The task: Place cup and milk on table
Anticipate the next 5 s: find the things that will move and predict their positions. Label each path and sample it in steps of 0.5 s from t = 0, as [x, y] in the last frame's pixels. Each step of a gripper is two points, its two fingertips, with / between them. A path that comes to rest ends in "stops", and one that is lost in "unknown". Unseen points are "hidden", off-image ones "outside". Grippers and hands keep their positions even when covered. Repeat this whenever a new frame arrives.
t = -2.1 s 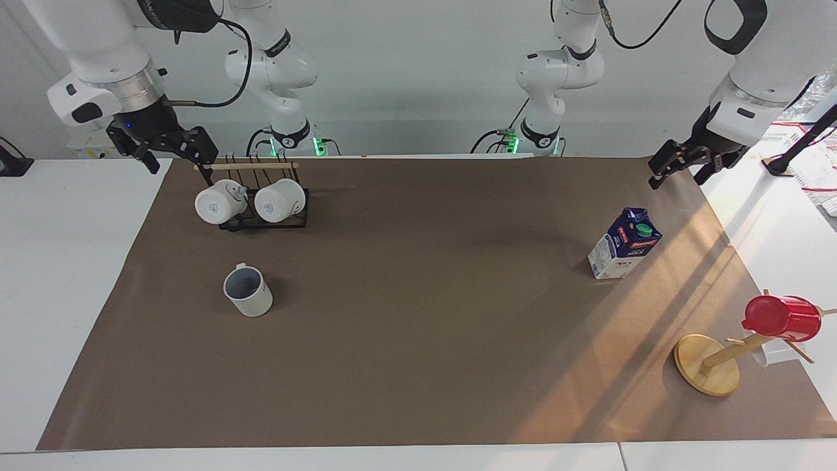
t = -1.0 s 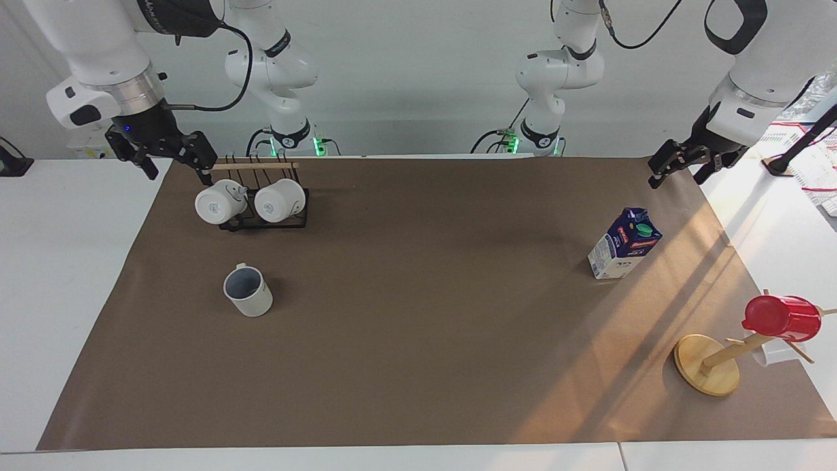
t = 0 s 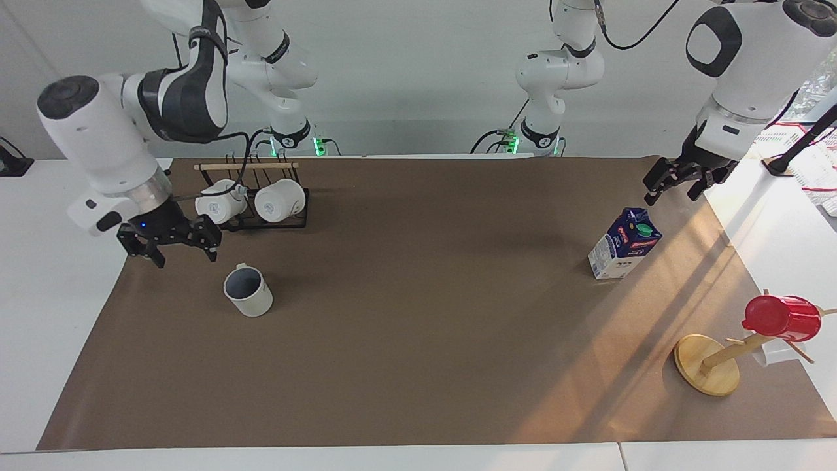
white mug with dark interior: [247, 290] [247, 290] [247, 290] [249, 290] [262, 286] [348, 277] [397, 271] [412, 268] stops
blue and white milk carton: [624, 246] [624, 246] [624, 246] [624, 246] [624, 246] [624, 246] [629, 245] [638, 245] [612, 246] [513, 258] [466, 261]
robot's left gripper: [651, 203]/[691, 198] [635, 223]/[672, 218] [625, 234]/[660, 229] [623, 235]/[658, 230] [629, 236]/[663, 229] [628, 236]/[662, 230] [631, 238]/[656, 234] [648, 233]/[663, 231] [624, 229]/[642, 226] [509, 243]/[526, 240] [458, 246]/[475, 243]
robot's right gripper: [165, 265]/[213, 259] [199, 292]/[241, 279] [209, 295]/[247, 284] [227, 295]/[236, 292] [232, 289]/[234, 288] [338, 276]/[340, 276] [391, 272]/[392, 272] [397, 269]/[399, 268] [382, 270]/[412, 265] [292, 252]/[337, 254] [201, 213]/[246, 220]

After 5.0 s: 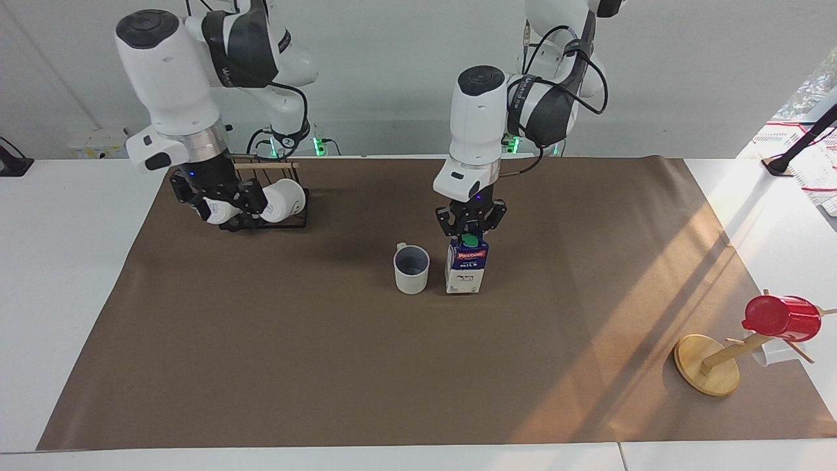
robot's left gripper: [460, 247]/[477, 244] [451, 246]/[467, 243] [450, 248]/[467, 245] [445, 248]/[472, 243] [470, 225]/[510, 216] [555, 213]/[596, 206] [618, 194]/[660, 188] [657, 171]/[699, 166] [656, 169]/[697, 163] stops
robot's right gripper: [209, 217]/[254, 224] [158, 164]/[205, 171] [161, 166]/[209, 173] [165, 160]/[213, 166] stops

